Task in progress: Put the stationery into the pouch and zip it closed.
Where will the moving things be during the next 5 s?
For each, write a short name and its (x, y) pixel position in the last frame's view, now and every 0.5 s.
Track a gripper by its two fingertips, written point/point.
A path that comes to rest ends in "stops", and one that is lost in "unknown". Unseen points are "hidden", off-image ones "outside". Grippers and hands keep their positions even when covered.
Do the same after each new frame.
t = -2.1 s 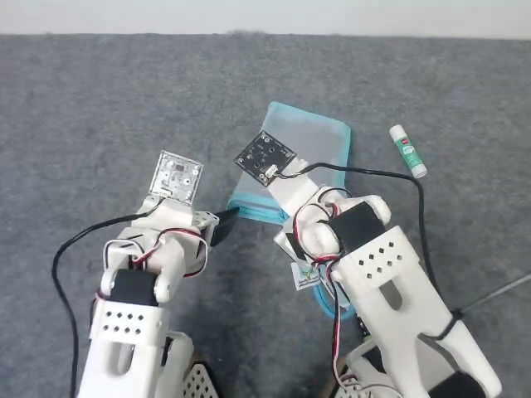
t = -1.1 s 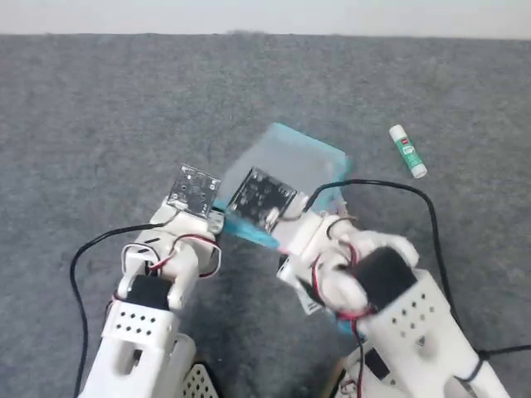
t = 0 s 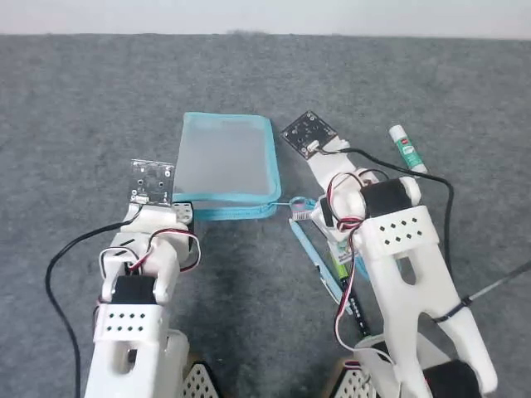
blue mesh zipper pouch: (227, 167) (218, 169) (218, 169) (218, 169) (218, 169) (218, 169) (218, 169) (218, 169) (218, 169) (225, 170) (252, 172)
green and white glue stick: (408, 152) (408, 152) hidden hidden (416, 168) (406, 178) (383, 206) (381, 211) (371, 207) (347, 211) (283, 238)
left gripper: (181, 199)/(173, 198) (171, 199)/(163, 198) (171, 199)/(163, 198) (171, 199)/(163, 198) (171, 199)/(163, 198) (171, 199)/(163, 198) (171, 199)/(163, 198) (170, 199)/(163, 197) (169, 199)/(161, 194) (175, 199)/(167, 192) (203, 201)/(197, 192)
right gripper: (319, 214)/(339, 204) (375, 192)/(397, 184) (400, 163)/(423, 153) (401, 163)/(421, 153) (412, 173)/(425, 168) (401, 185)/(415, 180) (378, 210)/(391, 205) (376, 215)/(389, 209) (368, 215)/(381, 209) (347, 222)/(359, 216) (288, 249)/(297, 240)

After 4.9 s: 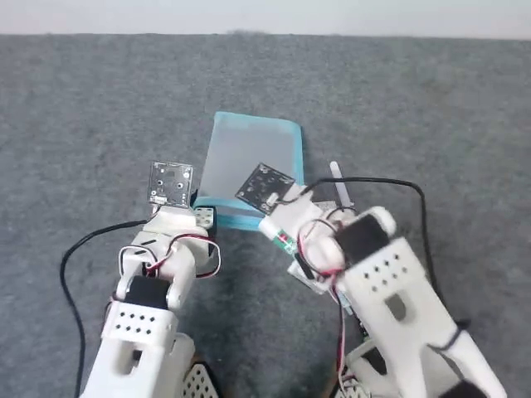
blue mesh zipper pouch: (252, 172) (251, 170) (237, 160) (230, 159) (228, 159) (226, 159) (222, 161) stops
green and white glue stick: (285, 241) (272, 223) hidden (242, 193) (241, 143) (240, 131) stops
white pen: (348, 211) (348, 211) (348, 211) (348, 211) hidden hidden hidden hidden hidden hidden (305, 245)
left gripper: (203, 201)/(197, 192) (204, 200)/(197, 192) (210, 199)/(202, 192) (192, 194)/(183, 188) (186, 193)/(178, 187) (182, 194)/(174, 187) (177, 195)/(168, 187) stops
right gripper: (290, 253)/(300, 243) (277, 235)/(286, 226) (259, 195)/(270, 186) (259, 181)/(276, 171) (300, 210)/(319, 200) (335, 244)/(354, 235) (344, 242)/(360, 235) (345, 243)/(356, 238) (336, 252)/(345, 246) (327, 260)/(334, 255) (321, 262)/(326, 256)

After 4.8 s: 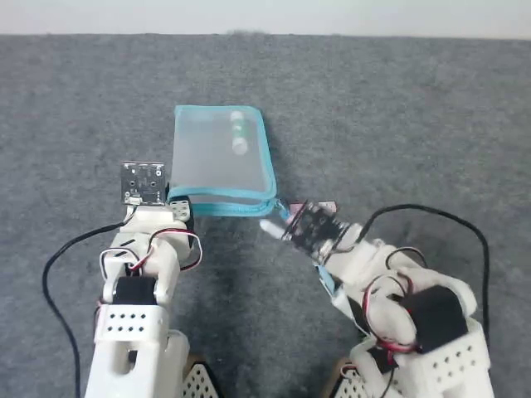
blue mesh zipper pouch: (222, 161) (222, 161) (222, 161) (223, 160) (230, 158) (242, 162) (238, 163) (220, 162) (182, 158) (174, 157) (174, 157)
green and white glue stick: (239, 133) (239, 133) (239, 133) (240, 131) (247, 128) (258, 131) (257, 133) (242, 133) (205, 131) (197, 130) (197, 130)
white pen: (305, 248) (305, 240) (285, 230) (270, 219) (271, 204) (252, 180) (249, 160) (233, 147) (196, 144) (188, 143) (188, 143)
green and black marker: hidden hidden hidden hidden (351, 296) (351, 296) (351, 296) (351, 296) (351, 296) (351, 296) (368, 286)
left gripper: (177, 195)/(168, 187) (177, 195)/(168, 187) (177, 195)/(168, 187) (181, 195)/(172, 188) (199, 197)/(191, 190) (210, 200)/(202, 193) (197, 199)/(189, 192) (174, 196)/(165, 189) (136, 191)/(126, 186) (129, 190)/(119, 185) (129, 190)/(119, 185)
right gripper: (322, 265)/(327, 260) (319, 258)/(324, 251) (296, 245)/(301, 238) (275, 230)/(280, 223) (264, 209)/(270, 203) (271, 211)/(279, 205) (305, 240)/(317, 232) (328, 262)/(342, 254) (333, 276)/(346, 268) (323, 281)/(334, 275) (346, 253)/(355, 248)

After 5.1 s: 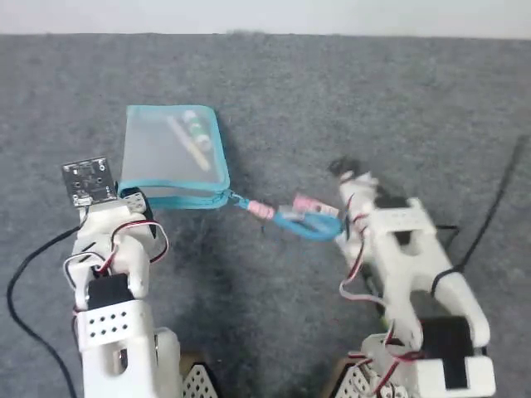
blue mesh zipper pouch: (174, 157) (175, 157) (177, 156) (182, 154) (182, 154) (182, 154) (182, 154) (182, 154) (185, 153) (232, 155) (236, 156)
green and white glue stick: (197, 130) (198, 130) (199, 129) (201, 128) (201, 128) (201, 128) (201, 128) (201, 128) (203, 127) (251, 128) hidden
white pen: (188, 143) (190, 143) (191, 142) (194, 140) (194, 140) (194, 140) (194, 140) (194, 140) (196, 139) (243, 141) (248, 141)
green and black marker: (372, 284) (394, 240) (403, 222) (404, 221) (407, 226) (413, 195) (417, 190) (421, 187) (427, 187) (400, 181) (357, 183)
light blue pen: hidden (384, 178) (382, 182) (367, 194) (367, 194) (367, 194) (367, 194) (367, 194) (367, 194) (367, 194) hidden
pink eraser: (316, 206) (342, 189) (352, 182) (352, 182) (352, 182) (352, 182) (352, 182) (352, 182) (352, 182) (352, 182) hidden
left gripper: (129, 190)/(119, 185) (130, 189)/(120, 184) (132, 188)/(123, 183) (139, 187)/(129, 182) (139, 187)/(129, 182) (139, 187)/(129, 182) (139, 187)/(129, 182) (139, 187)/(129, 182) (144, 186)/(134, 181) (189, 185)/(181, 179) (196, 188)/(188, 181)
right gripper: (353, 246)/(362, 241) (379, 204)/(388, 199) (391, 189)/(401, 185) (396, 199)/(406, 196) (397, 216)/(407, 212) (410, 199)/(421, 197) (414, 199)/(429, 196) (421, 200)/(436, 197) (427, 201)/(436, 198) (407, 197)/(414, 192) (364, 198)/(371, 193)

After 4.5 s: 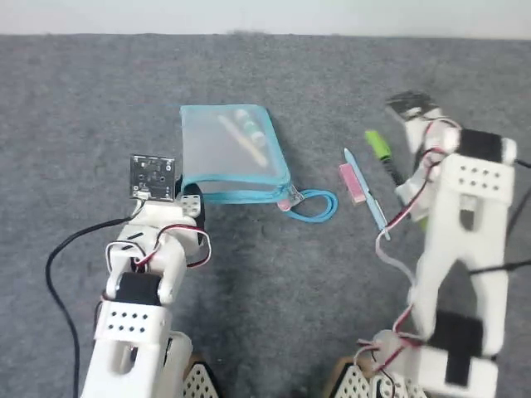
white pen: (243, 141) (248, 141) (253, 142) (256, 141) (252, 137) (248, 141) stops
green and black marker: (400, 181) (357, 183) (314, 185) (280, 187) hidden (235, 145) stops
left gripper: (189, 185)/(181, 179) (196, 188)/(188, 181) (203, 190)/(195, 183) (208, 192)/(201, 185) (207, 191)/(200, 184) (195, 192)/(187, 185) (187, 193)/(179, 186) stops
right gripper: (407, 197)/(414, 192) (364, 198)/(371, 193) (321, 199)/(328, 193) (283, 197)/(291, 190) (268, 186)/(283, 176) (318, 204)/(336, 195) (374, 240)/(392, 232) (368, 227)/(386, 219) (373, 212)/(392, 204) (382, 210)/(399, 201) (390, 211)/(403, 202)

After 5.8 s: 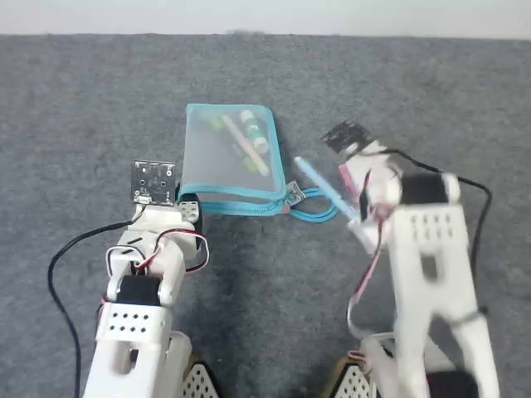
blue mesh zipper pouch: (232, 160) (232, 160) (236, 159) (243, 158) (243, 157) (237, 159) (233, 166) (235, 168) (240, 163) stops
green and white glue stick: (255, 131) (255, 131) (257, 130) hidden hidden hidden (262, 139) (266, 141) (265, 135) stops
light blue pen: (334, 197) (297, 221) (281, 228) (273, 198) (258, 183) (242, 183) (235, 180) (241, 170) (248, 165) stops
left gripper: (187, 193)/(179, 186) (187, 193)/(179, 186) (195, 193)/(187, 186) (207, 194)/(199, 187) (212, 194)/(205, 187) (198, 194)/(190, 187) (177, 193)/(168, 187) (177, 194)/(169, 187) (192, 195)/(184, 187) stops
right gripper: (358, 228)/(364, 222) (334, 255)/(340, 248) (311, 254)/(317, 248) (291, 218)/(298, 211) (264, 194)/(275, 186) (288, 180)/(305, 171) (335, 180)/(355, 170) (348, 194)/(368, 185) (347, 194)/(366, 185) (348, 195)/(363, 187) (350, 197)/(363, 190)

